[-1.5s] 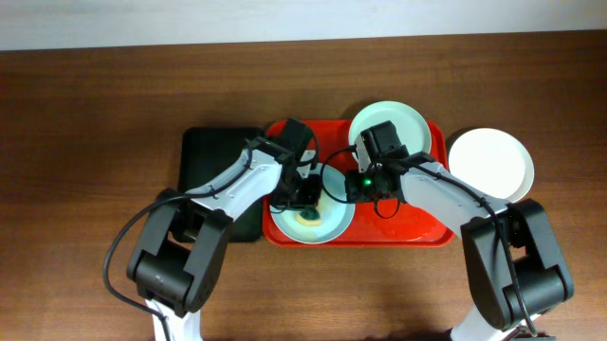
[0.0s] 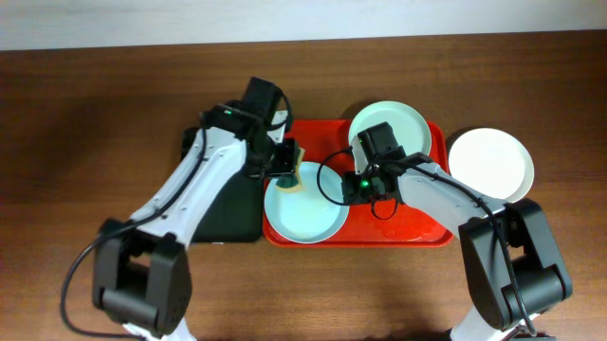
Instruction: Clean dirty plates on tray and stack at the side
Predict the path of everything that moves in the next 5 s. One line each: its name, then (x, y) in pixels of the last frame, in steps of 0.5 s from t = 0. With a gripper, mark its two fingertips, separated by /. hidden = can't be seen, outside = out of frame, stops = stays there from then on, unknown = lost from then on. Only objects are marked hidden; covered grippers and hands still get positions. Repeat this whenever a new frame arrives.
green and yellow sponge: (291, 171) (257, 186) (223, 201) (208, 207) stops
light blue plate: (306, 202) (306, 202) (306, 202) (306, 202) (306, 202) (307, 202) (313, 197) (302, 177) (258, 155) (228, 140) (218, 114)
robot's left gripper: (289, 169)/(289, 169) (223, 181)/(223, 181) (212, 203)/(212, 203) (198, 196)/(229, 189) (132, 153)/(179, 132) stops
robot's right gripper: (346, 193)/(346, 193) (346, 193)/(346, 193) (346, 193)/(346, 193) (345, 193)/(346, 193) (343, 193)/(349, 193) (345, 192)/(346, 192) (353, 198)/(353, 198) (356, 165)/(356, 165) (303, 154)/(303, 154) (264, 127)/(264, 126) (243, 100)/(244, 100)

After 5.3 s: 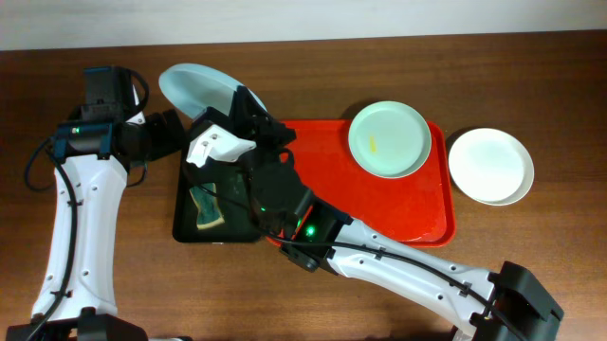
light blue plate: (212, 99) (214, 92) (216, 85) (248, 90) (300, 103) (351, 116) (411, 141) (472, 169) (496, 177) (494, 172) (493, 168)
robot's right gripper: (241, 88)/(242, 88) (243, 78)/(243, 78) (243, 78)/(243, 78) (252, 78)/(252, 77) (293, 119)/(294, 119) (378, 113)/(378, 113) (524, 160)/(525, 160) (537, 197)/(538, 197) (528, 208)/(528, 208) (523, 202)/(524, 203) (509, 198)/(524, 218)

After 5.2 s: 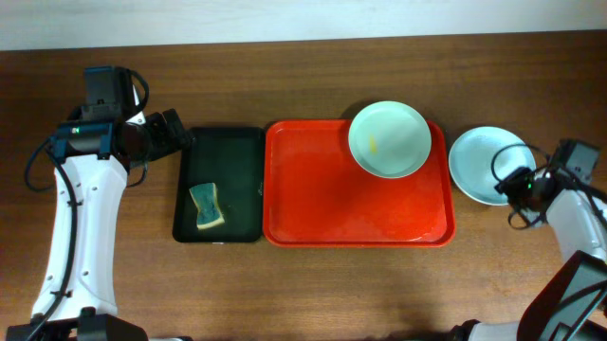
pale green plate: (390, 139) (390, 139) (390, 139) (390, 139) (392, 140) (389, 144) (363, 167) (343, 185) stops
robot's right gripper: (502, 185)/(520, 205) (465, 130)/(491, 137) (440, 135)/(452, 137) (433, 140)/(442, 141) (429, 147)/(436, 148) (428, 151)/(429, 151) (401, 171)/(401, 171) (377, 183)/(389, 184) (374, 174)/(384, 175) (380, 182)/(380, 183) (378, 181)/(381, 181)

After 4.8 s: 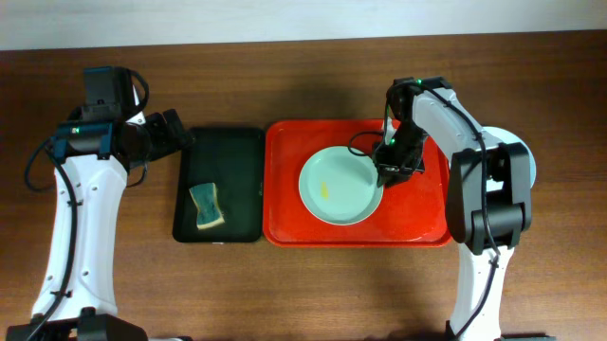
robot's left gripper: (132, 153)/(179, 133) (132, 153)/(179, 133) (132, 153)/(179, 133) (132, 153)/(179, 133) (132, 153)/(179, 133) (132, 153)/(179, 133) (132, 153)/(179, 133) (178, 169)/(217, 154) (203, 196)/(222, 191) (197, 199)/(213, 194) (198, 209)/(213, 205)
robot's right gripper: (378, 185)/(384, 186) (380, 186)/(382, 186) (375, 178)/(384, 179) (381, 174)/(389, 175) (382, 170)/(390, 170) (374, 175)/(401, 175) (379, 180)/(385, 180) stops

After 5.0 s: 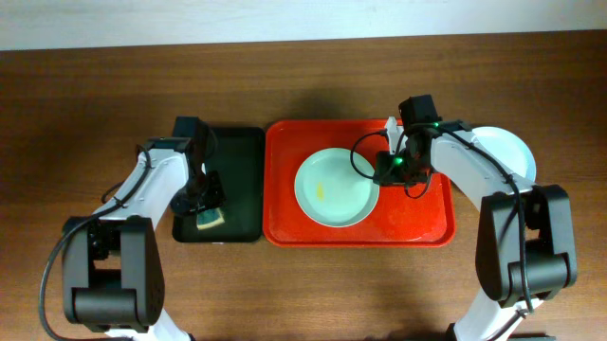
green and yellow sponge: (207, 206) (207, 206) (207, 206) (207, 206) (207, 206) (208, 206) (210, 206) (211, 206) (210, 200) (211, 171) (237, 161)
robot's left gripper: (198, 209)/(213, 205) (199, 207)/(214, 202) (198, 206)/(214, 200) (198, 204)/(214, 199) (199, 206)/(213, 202) (201, 206)/(219, 201) (203, 206)/(214, 203) (204, 205)/(213, 202) (206, 195)/(206, 195) (201, 165)/(201, 165) (245, 161)/(245, 161)

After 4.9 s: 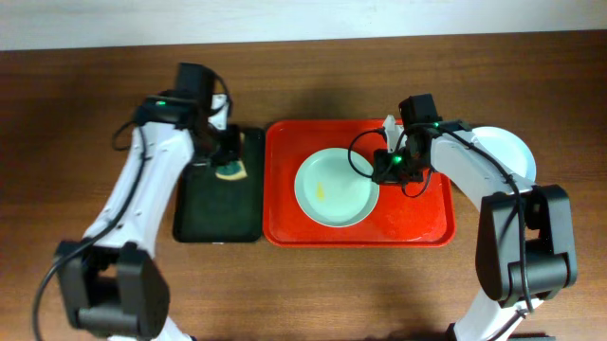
green and yellow sponge: (230, 159) (265, 169) (299, 178) (306, 179) (306, 177) (303, 183) (307, 186) (310, 181) (304, 178) (309, 182) (321, 181)
pale green plate: (337, 188) (335, 188) (332, 188) (328, 186) (323, 184) stops
robot's left gripper: (232, 155)/(232, 155) (285, 160)/(285, 160) (308, 175)/(308, 175) (308, 175)/(308, 175) (309, 173)/(309, 173) (304, 178)/(304, 178) (306, 185)/(306, 185) (306, 167)/(306, 167) (305, 177)/(305, 177) (310, 181)/(310, 181) (329, 181)/(329, 181)
robot's right gripper: (371, 178)/(376, 179) (367, 179)/(377, 180) (373, 185)/(373, 185) (371, 185)/(371, 185) (362, 184)/(364, 185) stops

